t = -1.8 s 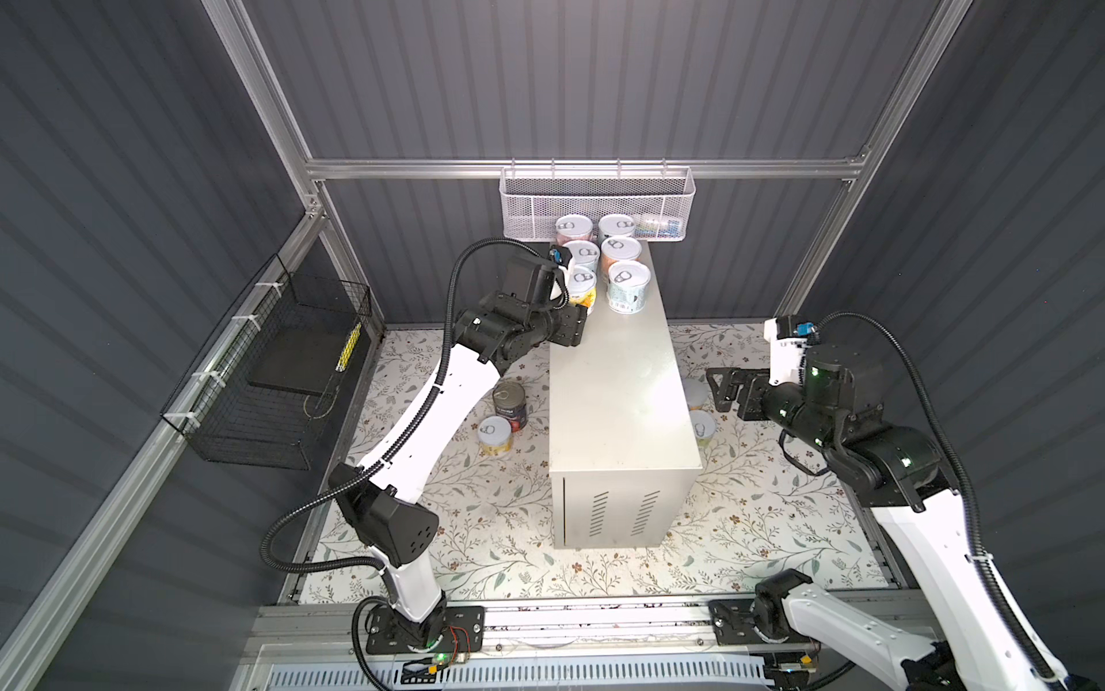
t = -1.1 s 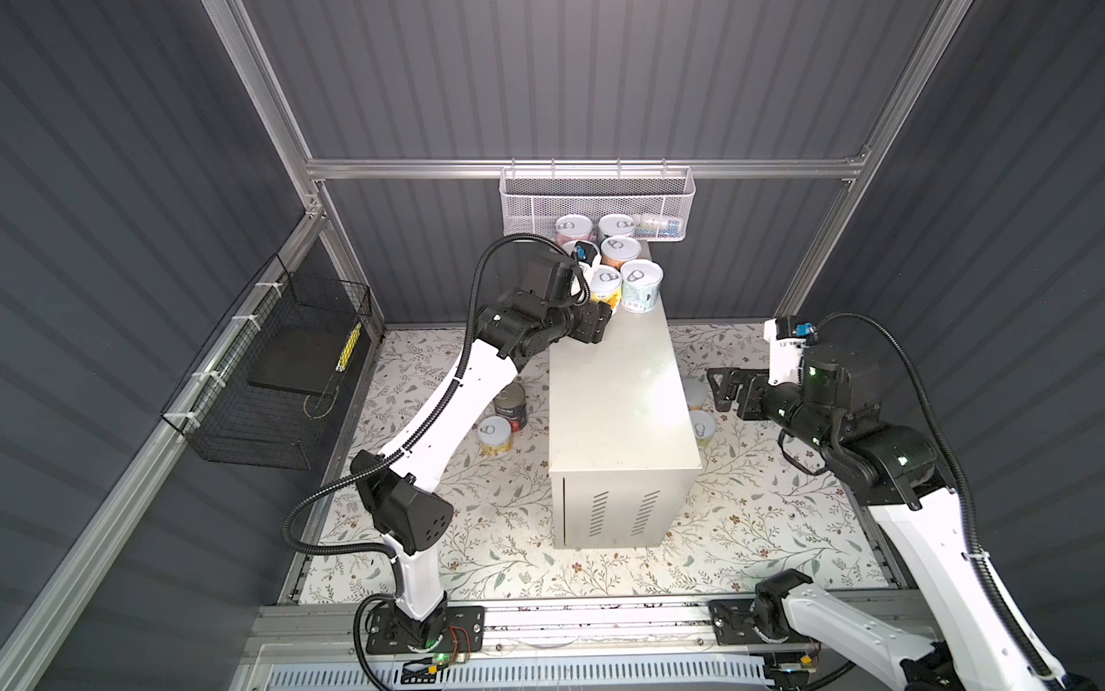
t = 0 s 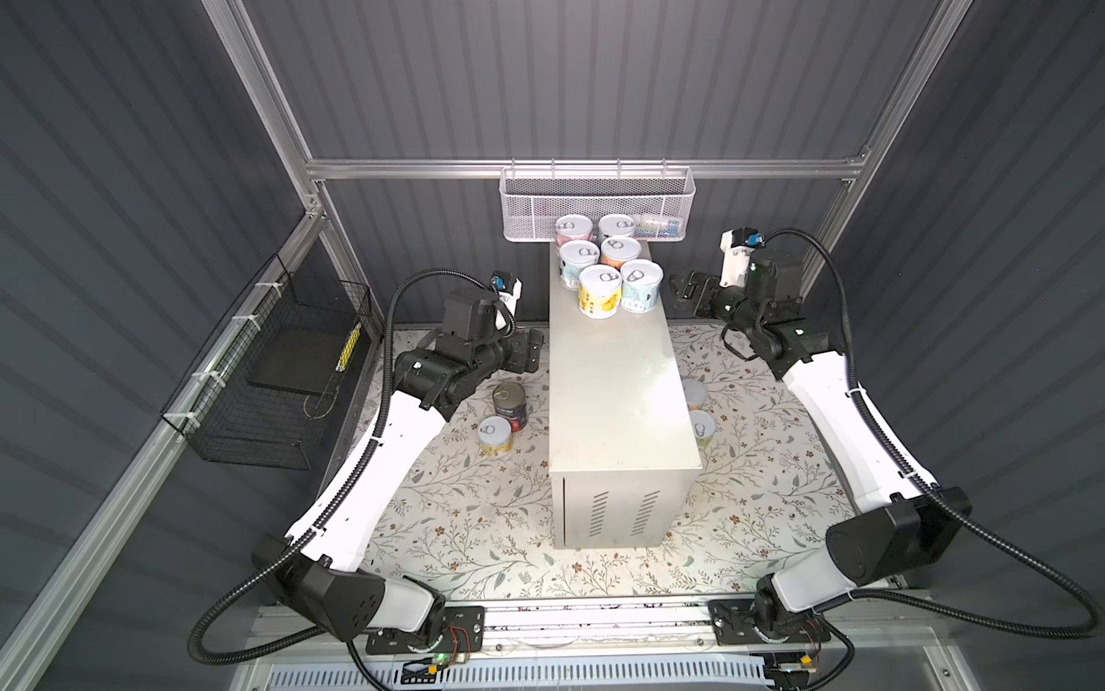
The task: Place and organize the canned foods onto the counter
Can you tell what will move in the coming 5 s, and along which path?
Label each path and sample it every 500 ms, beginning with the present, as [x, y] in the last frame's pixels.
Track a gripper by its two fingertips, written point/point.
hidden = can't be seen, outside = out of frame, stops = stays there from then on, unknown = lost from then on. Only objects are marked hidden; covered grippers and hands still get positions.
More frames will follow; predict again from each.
small yellow labelled can: [495, 435] [495, 435] [495, 435] [495, 435] [495, 435] [495, 435] hidden hidden hidden [497, 389] hidden
robot's left gripper: [499, 329]/[540, 338] [495, 335]/[536, 343] [460, 351]/[508, 353] [454, 459]/[498, 454] [457, 473]/[499, 462] [465, 451]/[506, 443] [475, 436]/[514, 429] [485, 439]/[517, 433] [488, 446]/[518, 443] [481, 407]/[516, 409] [500, 325]/[540, 335]
robot's right gripper: [671, 277]/[709, 281] [647, 278]/[684, 280] [706, 292]/[749, 299] [707, 391]/[744, 408] [708, 410]/[745, 428] [704, 406]/[740, 423] stops

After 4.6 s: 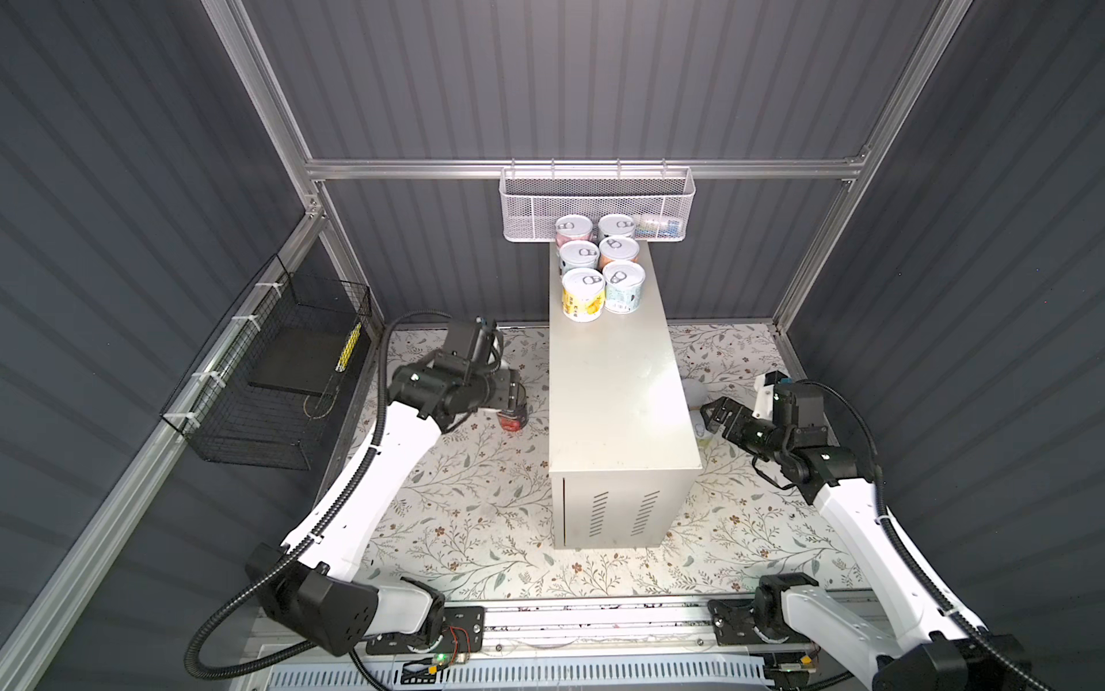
small yellow labelled can: [497, 389] hidden hidden [585, 339] [585, 335] [585, 332] stops
robot's left gripper: [479, 383]/[515, 386] [522, 319]/[561, 332] [556, 329]/[593, 346] [569, 328]/[605, 344] [564, 320]/[612, 342] [550, 337]/[595, 359] [557, 335]/[595, 353] [556, 334]/[594, 351] [556, 332]/[595, 350] [562, 328]/[599, 345] [559, 324]/[598, 340]

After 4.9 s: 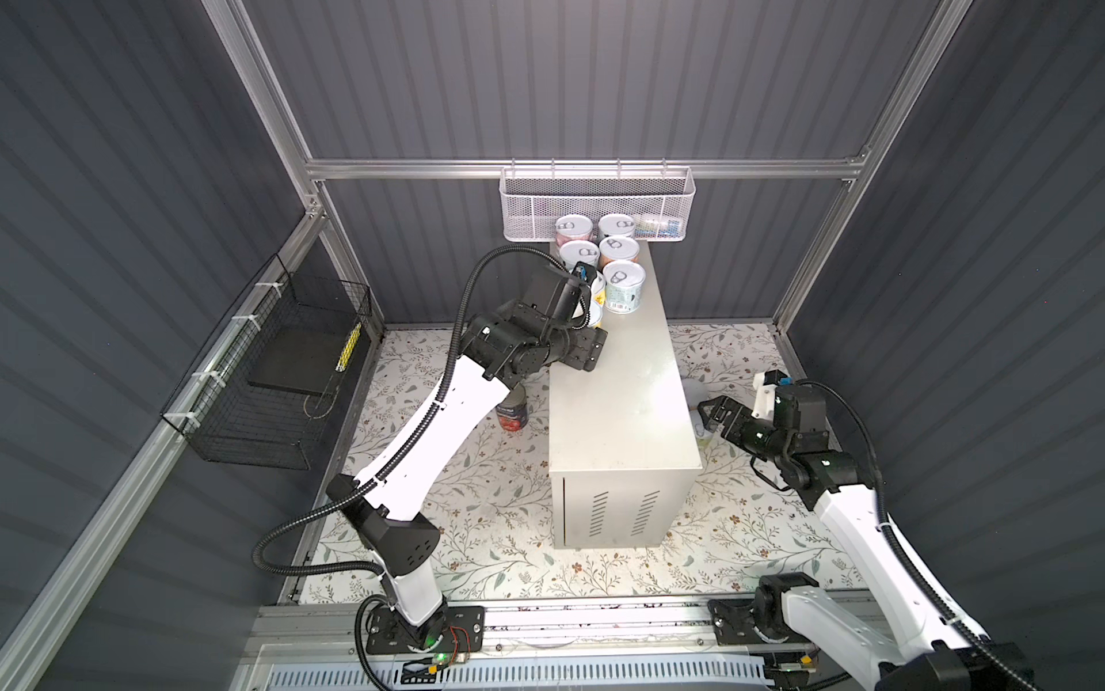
robot's left gripper: [559, 324]/[597, 341] [562, 324]/[601, 341] [563, 324]/[603, 341] [541, 327]/[589, 353] [502, 346]/[553, 368] [479, 326]/[532, 338] [497, 317]/[547, 329] [509, 311]/[557, 323] [478, 319]/[531, 330] [455, 401]/[504, 401] [467, 402]/[513, 399]
robot's right gripper: [700, 402]/[733, 418] [699, 402]/[732, 417] [699, 402]/[732, 418] [699, 403]/[732, 419] [701, 399]/[735, 414] [703, 401]/[737, 417] [704, 402]/[739, 418] [704, 402]/[739, 418] [699, 408]/[735, 424] [679, 431]/[719, 437] [674, 423]/[713, 429]

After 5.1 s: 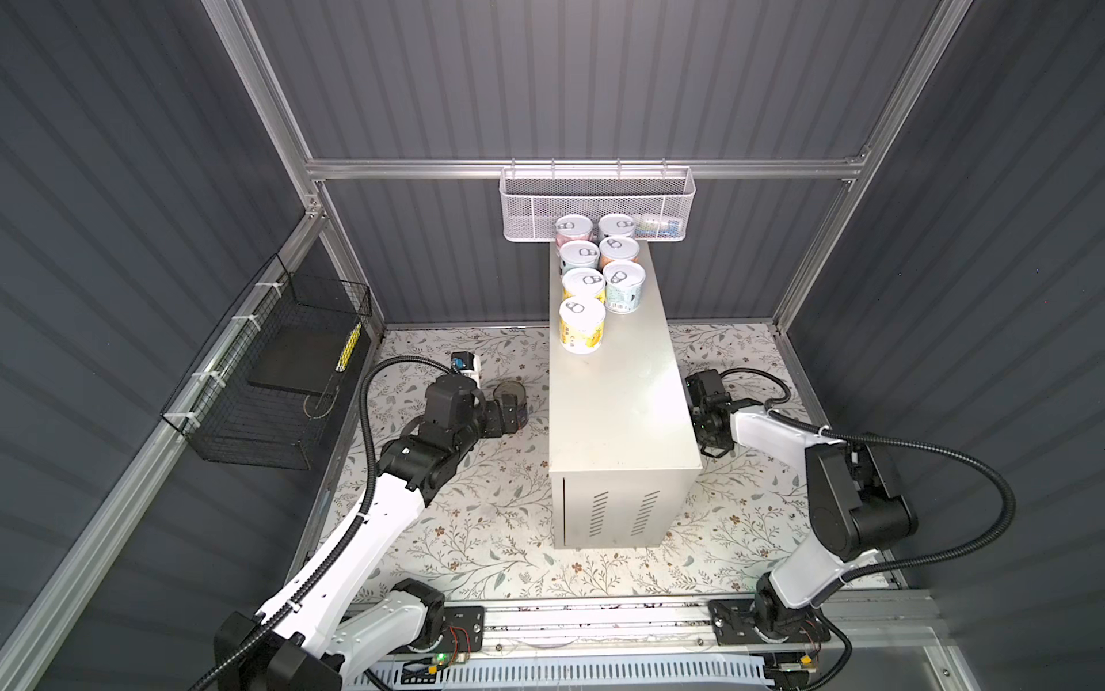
yellow-green labelled can: hidden hidden [704, 427] [725, 363] [687, 316] [649, 326] [634, 320] stops
robot's left gripper: [469, 401]/[515, 399] [472, 401]/[517, 399] [471, 403]/[517, 402] [472, 399]/[518, 400] [476, 398]/[521, 401] [481, 397]/[526, 400] [483, 398]/[528, 401] [484, 398]/[528, 401] [485, 395]/[529, 398] [479, 334]/[522, 338] [520, 332]/[548, 338]
robot's right gripper: [672, 422]/[711, 429] [674, 425]/[705, 432] [679, 431]/[709, 436] [709, 372]/[746, 368] [667, 327]/[702, 315] [630, 341]/[662, 325] [613, 330]/[644, 315] [606, 335]/[646, 314] [614, 321]/[656, 298] [645, 341]/[676, 323] [649, 340]/[673, 331]

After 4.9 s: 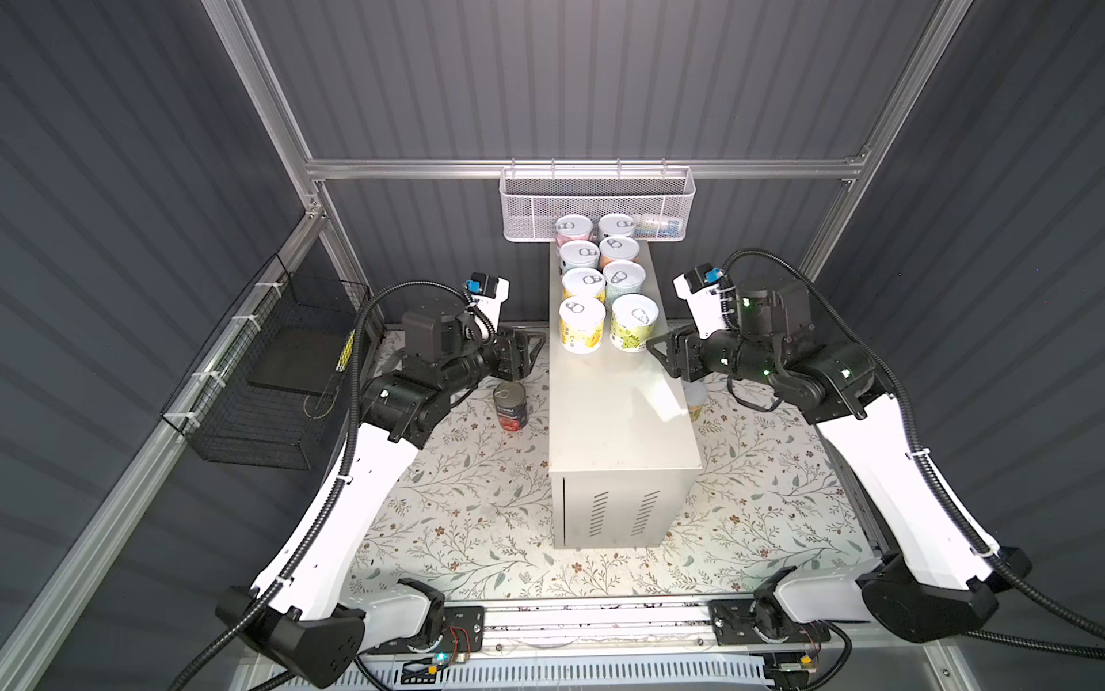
large yellow can with plain white lid: [692, 399] [692, 399] [692, 399] [692, 399] [692, 399] [692, 399] [692, 399] hidden hidden [699, 399] [732, 375]
robot's left gripper: [514, 331]/[544, 337] [529, 327]/[556, 333] [535, 329]/[562, 335] [532, 330]/[564, 337] [463, 345]/[513, 349] [470, 390]/[514, 389] [481, 392]/[521, 391] stops
robot's right gripper: [647, 341]/[671, 331] [646, 339]/[667, 331] [635, 338]/[655, 330] [631, 335]/[651, 326] [700, 320]/[749, 313] [717, 359]/[757, 375] [691, 374]/[729, 384] [670, 381]/[707, 387] [671, 394]/[699, 399] [674, 396]/[703, 401] [716, 370]/[754, 370]

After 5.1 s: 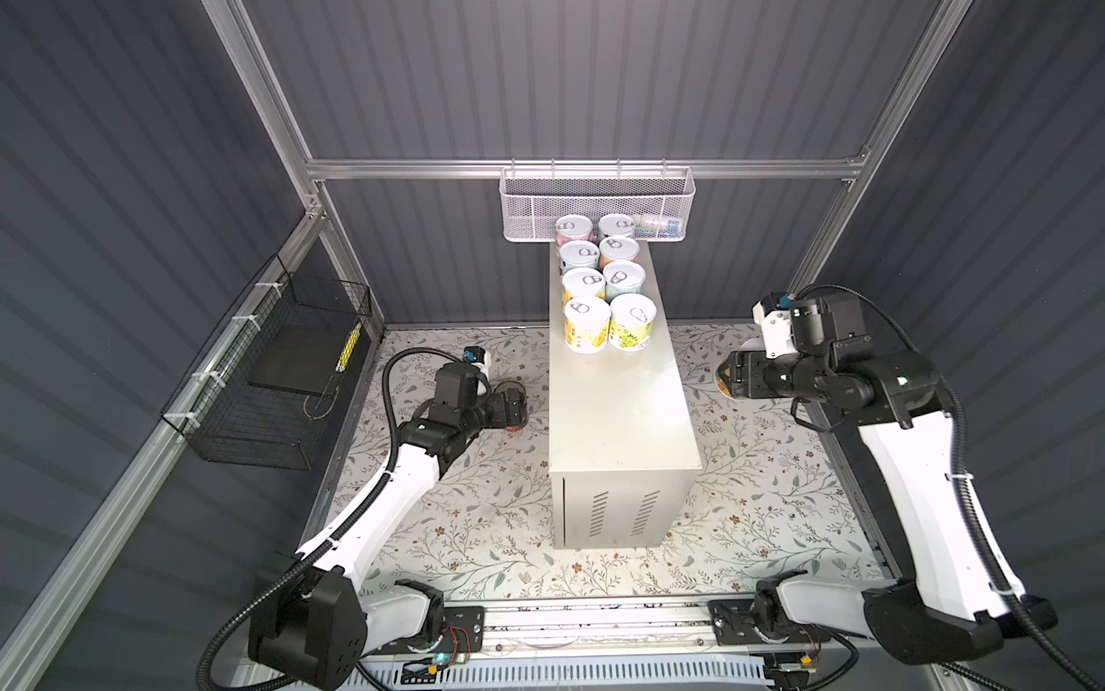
large yellow can with plain white lid: [739, 370] [698, 364] [659, 359] [647, 358] stops
robot's right gripper: [718, 368]/[758, 366] [666, 364]/[705, 347] [635, 367]/[671, 349] [623, 364]/[658, 346] [617, 364]/[662, 340] [623, 353]/[670, 329] [644, 340]/[692, 315] [737, 352]/[792, 352] [720, 391]/[759, 403] [708, 385]/[744, 396] [703, 383]/[739, 392]

